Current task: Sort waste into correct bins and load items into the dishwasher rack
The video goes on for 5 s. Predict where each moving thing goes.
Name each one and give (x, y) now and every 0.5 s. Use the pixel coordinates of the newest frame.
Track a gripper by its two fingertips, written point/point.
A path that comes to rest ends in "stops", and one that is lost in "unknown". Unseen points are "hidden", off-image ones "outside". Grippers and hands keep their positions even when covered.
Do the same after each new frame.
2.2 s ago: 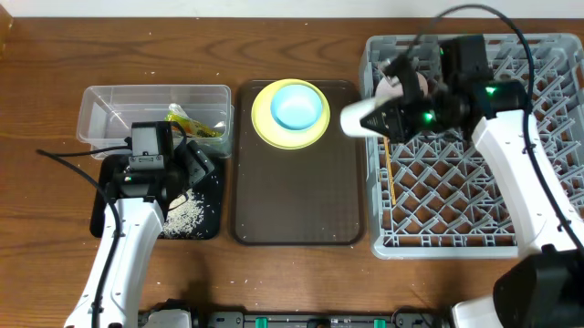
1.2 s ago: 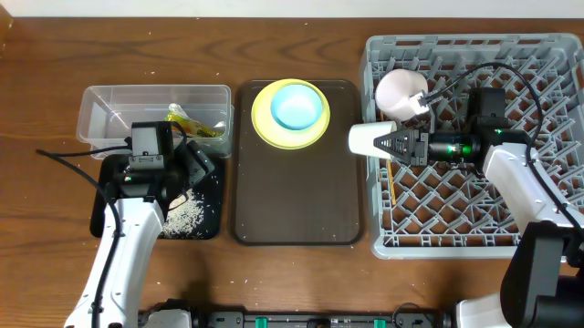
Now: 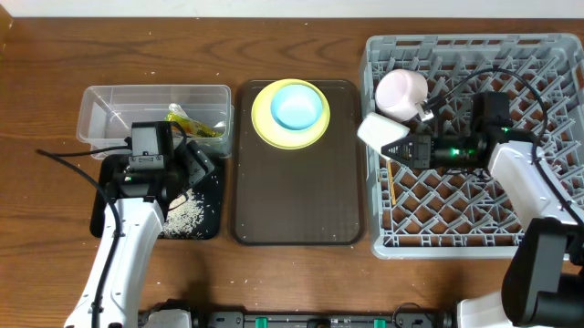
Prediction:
white cup: (382, 136) (388, 134) (386, 130) (383, 129) (386, 127) (393, 130) (397, 141) (401, 154) (402, 160) (402, 161) hidden
robot's right gripper: (384, 151)/(384, 151) (387, 152)/(388, 152) (387, 147)/(387, 147) (384, 146)/(384, 146) (387, 148)/(387, 148) (392, 163)/(392, 163) (400, 170)/(400, 170) (423, 157)/(423, 157) (408, 153)/(411, 152) (383, 168)/(391, 167) (376, 172)/(379, 172)

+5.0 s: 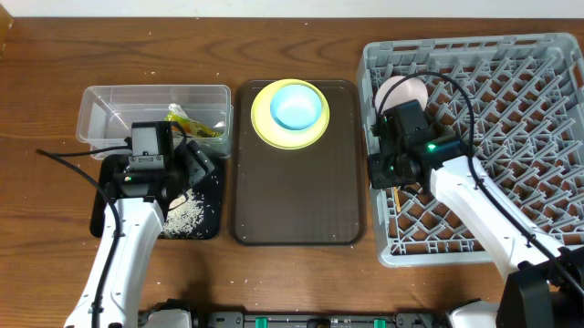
robot's right gripper: (376, 172)/(379, 172) (375, 169)/(377, 169) (374, 164)/(375, 164) (373, 164)/(376, 164) (361, 125)/(366, 124) (307, 124)/(314, 120) (284, 122)/(297, 111) (277, 131)/(290, 118) (260, 141)/(272, 126) (265, 155)/(268, 151) (269, 152)/(269, 152)

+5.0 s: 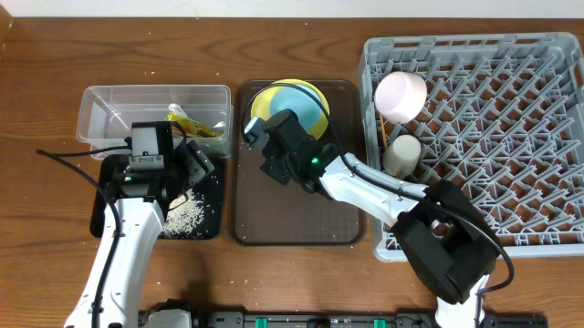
light blue bowl: (297, 107) (297, 107) (297, 107) (297, 107) (297, 107) (297, 107) (298, 111) (300, 120) (304, 137) (307, 148) hidden
yellow plate: (290, 114) (290, 114) (290, 114) (290, 114) (290, 114) (290, 114) (291, 118) (294, 126) (298, 142) (300, 152) (299, 152)
robot's right gripper: (269, 152)/(269, 152) (276, 158)/(276, 158) (273, 166)/(273, 166) (270, 182)/(270, 182) (274, 159)/(286, 146) (281, 148)/(294, 136) (284, 154)/(295, 144) (285, 166)/(293, 157) (274, 190)/(283, 180) (269, 177)/(278, 166) (282, 164)/(288, 157)

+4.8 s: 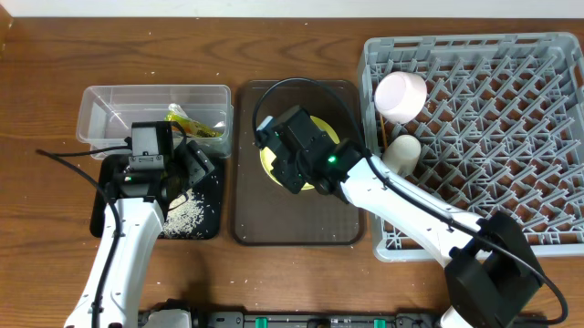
light blue bowl: hidden (306, 148) (306, 148) (306, 148) (309, 149) (313, 152) (370, 94) (457, 46) (445, 45) (436, 58) (448, 69)
robot's right gripper: (280, 165)/(286, 157) (284, 166)/(288, 161) (284, 163)/(290, 156) (286, 172)/(293, 164) (294, 173)/(294, 173) (295, 174)/(295, 174) (375, 99)/(375, 99) (458, 52)/(458, 52) (442, 50)/(442, 50) (436, 60)/(436, 60) (459, 66)/(457, 70)

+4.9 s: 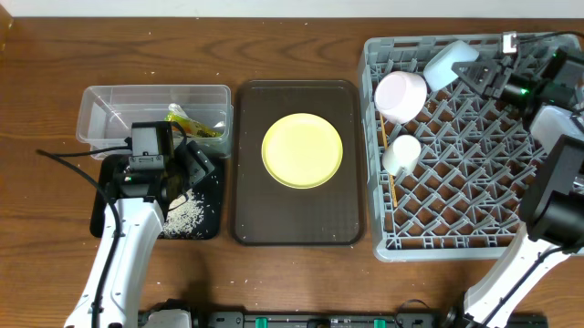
light blue bowl: (450, 65) (442, 85) (449, 89) stops
yellow plate: (302, 150) (302, 150) (302, 150) (302, 150) (302, 150) (302, 150) (289, 172) (281, 184) stops
robot's right gripper: (456, 66)/(455, 68) (475, 66)/(471, 74) (484, 66)/(479, 77) (478, 64)/(485, 78) (360, 110)/(387, 106) (288, 158)/(299, 154) (271, 194)/(276, 190) (269, 196)/(276, 192) (300, 156)/(312, 151) (306, 172)/(319, 166) (310, 171)/(323, 165)

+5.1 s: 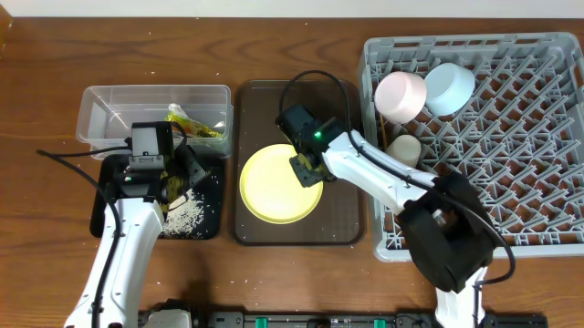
yellow plate: (281, 184) (282, 190) (310, 169) (379, 122) (470, 127) (466, 140) (452, 134) (448, 134) (445, 140) stops
robot's right gripper: (311, 173)/(323, 167) (317, 172)/(317, 172) (343, 145)/(343, 145) (449, 112)/(449, 112) (520, 132)/(520, 132) (498, 138)/(498, 138) (475, 128)/(475, 128) (459, 125)/(470, 126) (445, 110)/(487, 111) (388, 91)/(439, 87) (380, 104)/(429, 99)

